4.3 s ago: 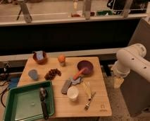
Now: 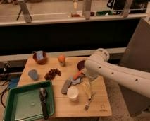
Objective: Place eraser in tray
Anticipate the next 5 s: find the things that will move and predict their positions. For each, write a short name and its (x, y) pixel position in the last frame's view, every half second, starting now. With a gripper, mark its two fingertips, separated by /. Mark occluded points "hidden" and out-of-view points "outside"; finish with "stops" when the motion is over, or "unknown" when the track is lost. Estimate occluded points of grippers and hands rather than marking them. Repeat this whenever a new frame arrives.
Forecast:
gray rectangular eraser: (66, 87) (66, 87) (66, 87) (65, 87) (63, 87) (62, 87) (61, 87) (59, 87) (58, 86) (56, 86) (55, 86)
robot's right gripper: (92, 86)/(82, 71) (88, 86)/(77, 72) (85, 86)/(73, 73) (85, 86)/(72, 74) (80, 86)/(65, 79) (77, 86)/(62, 81) (75, 88)/(61, 84) (72, 87)/(64, 86) (68, 85)/(66, 85) (66, 84)/(64, 83) (62, 83)/(61, 83)

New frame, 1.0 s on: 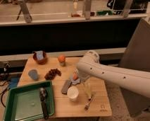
gray rectangular eraser: (66, 87) (65, 87) (63, 87) (62, 87) (61, 87) (59, 87) (58, 86) (56, 86) (55, 86) (53, 86) (50, 87)
robot's right gripper: (85, 86)/(73, 73) (85, 86)/(72, 74) (80, 86)/(65, 79) (77, 86)/(62, 81) (75, 88)/(61, 84) (72, 87)/(64, 86) (68, 85)/(66, 85) (66, 84)/(64, 83) (62, 83)/(61, 83) (58, 83)/(57, 83) (54, 84)/(53, 83)

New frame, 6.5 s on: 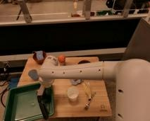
gray rectangular eraser: (41, 89) (39, 90) (37, 91) (34, 92) (32, 93) (30, 94) (27, 95) (27, 96) (27, 96) (28, 96) (29, 96)
black-handled metal scoop: (42, 104) (41, 105) (40, 106) (39, 106) (38, 107) (37, 108) (36, 108) stops
robot's right gripper: (45, 87)/(44, 86) (37, 87)/(36, 87) (29, 89)/(26, 89) (27, 92)/(16, 93) (26, 91)/(24, 91) (27, 91)/(25, 92) (28, 92)/(26, 92) (28, 92)/(26, 92) (29, 93)/(27, 93) (30, 93)/(28, 93) (31, 93)/(29, 93)

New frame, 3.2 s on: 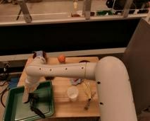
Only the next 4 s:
gray rectangular eraser: (26, 96) (27, 96) (28, 96) (28, 96) (29, 97) (30, 97) (31, 97) (31, 97) (32, 97)
robot's right gripper: (28, 92)/(26, 92) (29, 93)/(27, 93) (30, 93)/(28, 93) (30, 93)/(28, 93) (31, 93)/(29, 93) (32, 94)/(30, 94) (33, 94)/(31, 94) (33, 94)/(32, 94) (40, 95)/(31, 94)

